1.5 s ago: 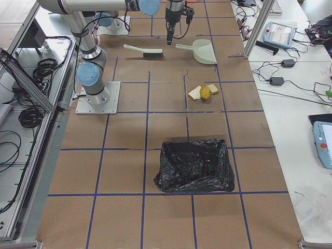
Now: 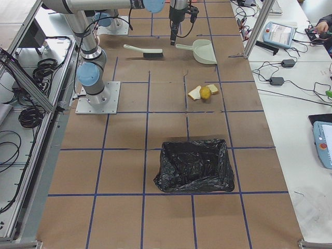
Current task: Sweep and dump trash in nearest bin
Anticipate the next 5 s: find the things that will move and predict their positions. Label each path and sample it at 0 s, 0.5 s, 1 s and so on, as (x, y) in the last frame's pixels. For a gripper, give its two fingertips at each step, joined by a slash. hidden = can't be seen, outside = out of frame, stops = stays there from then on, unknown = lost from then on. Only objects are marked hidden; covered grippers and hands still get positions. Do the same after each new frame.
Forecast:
pale green hand brush with black bristles: (147, 52) (147, 52) (147, 52) (147, 52) (147, 52) (147, 52) (147, 52) (147, 52) (147, 52) (147, 51) (150, 45)
robot's left gripper: outside outside/(163, 7) (152, 13)/(152, 22) (143, 27)/(144, 36) (139, 36)/(138, 44) (135, 39)/(134, 47) (134, 43)/(132, 50) (133, 44)/(132, 51) (132, 45)/(131, 52) stops
robot's right gripper: (175, 35)/(173, 45) (182, 34)/(179, 44) stops

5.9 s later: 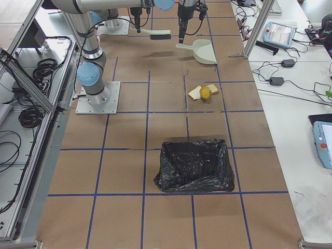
pale green hand brush with black bristles: (155, 34) (162, 25) (169, 16) (173, 12) (174, 13) (174, 13) (174, 13) hidden hidden hidden hidden
robot's left gripper: (140, 30)/(140, 32) (152, 16)/(152, 18) (159, 7)/(159, 9) stops
robot's right gripper: (183, 33)/(181, 43) (184, 33)/(182, 43) (187, 34)/(185, 43) (188, 32)/(187, 41) (187, 29)/(188, 38) (186, 28)/(187, 36) (186, 31)/(187, 39) (187, 38)/(189, 45) (188, 42)/(189, 49) stops

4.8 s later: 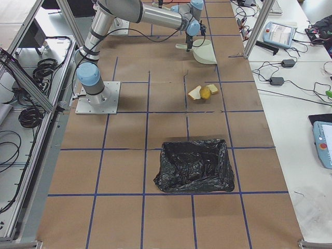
pale green dustpan: (202, 51) (202, 51) (202, 51) (203, 50) (204, 49) (206, 47) (208, 47) (211, 48) (216, 61) (219, 73) (215, 85)
robot's right gripper: (187, 44)/(188, 52) (187, 44)/(188, 51) (187, 45)/(188, 51) (187, 48)/(187, 51) (188, 47)/(189, 50) (191, 41)/(191, 44) (191, 38)/(192, 41) (194, 43)/(195, 46) (199, 55)/(201, 58) (202, 71)/(206, 74) (201, 88)/(206, 90)

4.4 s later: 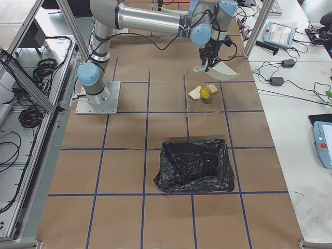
pale green hand brush with black bristles: (175, 13) (177, 19) (178, 26) (186, 41) (193, 55) (198, 67) (199, 74) (199, 77) (200, 81) (198, 86) (195, 94)
pale green dustpan: (220, 71) (216, 83) (212, 95) (210, 102) (209, 110) (209, 117) (209, 119) (208, 117) (208, 114) stops
round yellow-brown potato: (205, 93) hidden hidden hidden (205, 93) (205, 93) (205, 93) (205, 93) (205, 93) (204, 96) (203, 104)
robot's left gripper: (159, 10)/(159, 11) (160, 13)/(160, 15) (164, 21)/(164, 23) (172, 36)/(172, 38) (180, 50)/(180, 53) (184, 61)/(183, 64) (187, 67)/(187, 70) (187, 72)/(187, 75) (185, 75)/(185, 78) (183, 81)/(183, 84) (179, 89)/(180, 91)
robot's right gripper: (202, 68)/(206, 71) (201, 84)/(206, 87) (207, 103)/(213, 105) (214, 114)/(220, 114) (214, 120)/(220, 120) (213, 127)/(219, 127) (211, 129)/(216, 129) (210, 126)/(216, 126) stops

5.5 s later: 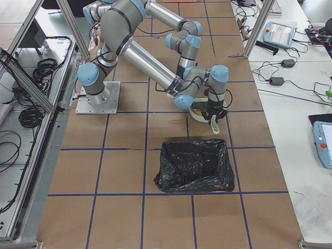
pale green hand brush with black bristles: (192, 102) (192, 101) hidden hidden hidden (194, 91) (194, 96) (194, 100) (193, 84) (192, 63) (186, 49)
pale green dustpan: (207, 113) (207, 112) (207, 111) (207, 110) (207, 110) (207, 110) (207, 110) (207, 110) (207, 108) (207, 107) (207, 103)
round yellow-brown potato: (201, 112) (201, 111) (202, 110) (202, 109) (203, 108) (203, 108) (204, 110) (205, 111) (205, 110) (205, 107) (205, 103)
robot's left gripper: (177, 98)/(177, 100) (177, 98)/(177, 99) (179, 90)/(179, 92) (175, 84)/(175, 87) (174, 83)/(175, 86) (175, 90)/(176, 93) (176, 98)/(177, 100) (177, 98)/(178, 100) (173, 82)/(173, 85) (172, 59)/(173, 62) (168, 42)/(168, 45)
robot's right gripper: (210, 124)/(215, 124) (210, 124)/(215, 124) (210, 124)/(215, 123) (210, 123)/(215, 123) (210, 123)/(215, 123) (209, 123)/(215, 123) (209, 123)/(214, 123) (209, 123)/(214, 122) (209, 121)/(215, 121) (209, 119)/(214, 119) (208, 115)/(213, 115)

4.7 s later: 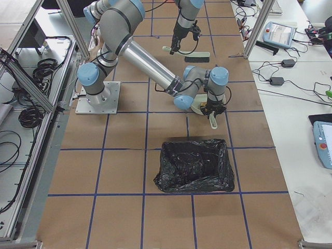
pale green hand brush with black bristles: (191, 56) (182, 45) hidden hidden hidden hidden (142, 51) stops
pale green dustpan: (207, 106) (207, 100) (203, 95) (198, 89) (194, 83) (192, 97) (190, 114) (190, 134) (190, 154) (191, 172) (192, 179)
bread wedge: hidden hidden hidden hidden hidden hidden hidden hidden hidden (188, 169) (189, 176)
round yellow-brown potato: (205, 106) (205, 100) (201, 95) (197, 91) (193, 86) hidden hidden hidden hidden (192, 174) (193, 181)
robot's left gripper: (171, 51)/(172, 54) (164, 39)/(164, 42) (152, 37)/(152, 40) (139, 38)/(139, 40) (134, 44)/(134, 46) (129, 47)/(129, 49) (127, 48)/(126, 50) (128, 47)/(127, 50) (128, 47)/(127, 50) (129, 47)/(128, 50) (136, 39)/(135, 47)
robot's right gripper: (208, 118)/(214, 118) (207, 112)/(213, 112) (205, 104)/(211, 104) (200, 94)/(206, 93) (193, 93)/(199, 93) (189, 108)/(196, 108) (190, 133)/(197, 133) (193, 163)/(200, 163) (196, 185)/(203, 184) (197, 192)/(205, 191) (196, 199)/(205, 198)

